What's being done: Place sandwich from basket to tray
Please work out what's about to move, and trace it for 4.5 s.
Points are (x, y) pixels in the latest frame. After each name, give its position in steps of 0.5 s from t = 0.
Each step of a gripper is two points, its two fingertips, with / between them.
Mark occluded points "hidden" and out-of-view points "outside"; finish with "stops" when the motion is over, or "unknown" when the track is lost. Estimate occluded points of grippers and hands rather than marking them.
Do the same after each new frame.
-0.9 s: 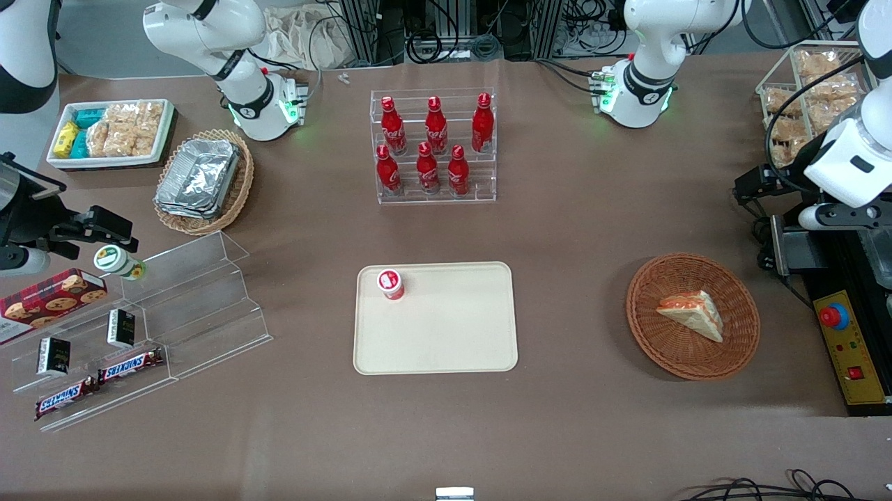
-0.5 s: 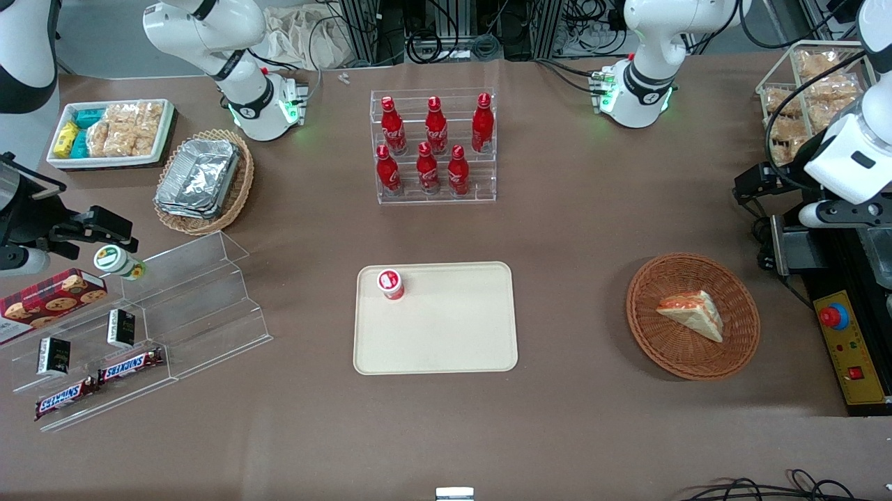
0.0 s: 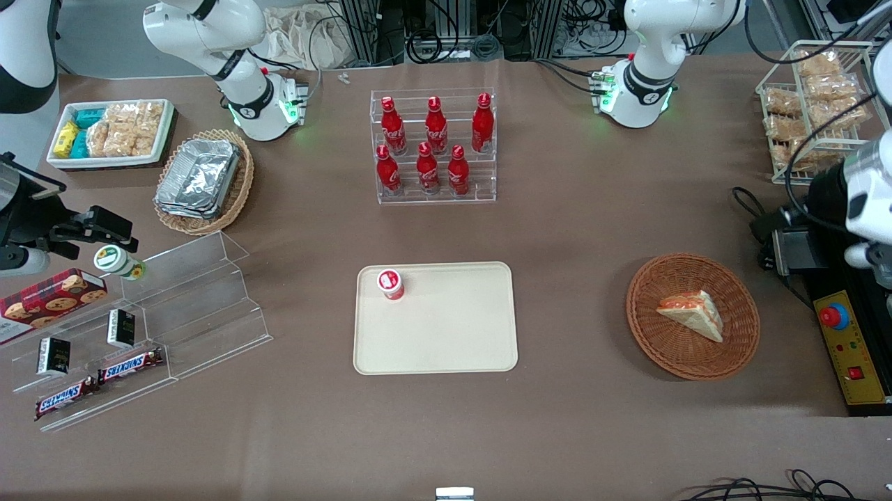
wrapped triangular sandwich: (694, 313) (694, 313) (694, 313) (675, 310) (628, 302) (580, 294) (529, 297) (499, 305) stops
right gripper: (808, 206)/(811, 225) (723, 294)/(734, 308) (707, 302)/(709, 318) (678, 303)/(677, 319) (626, 296)/(634, 304) (574, 288)/(590, 289) (520, 296)/(539, 295) (490, 307)/(510, 307) (501, 298)/(524, 298) (529, 277)/(556, 277)

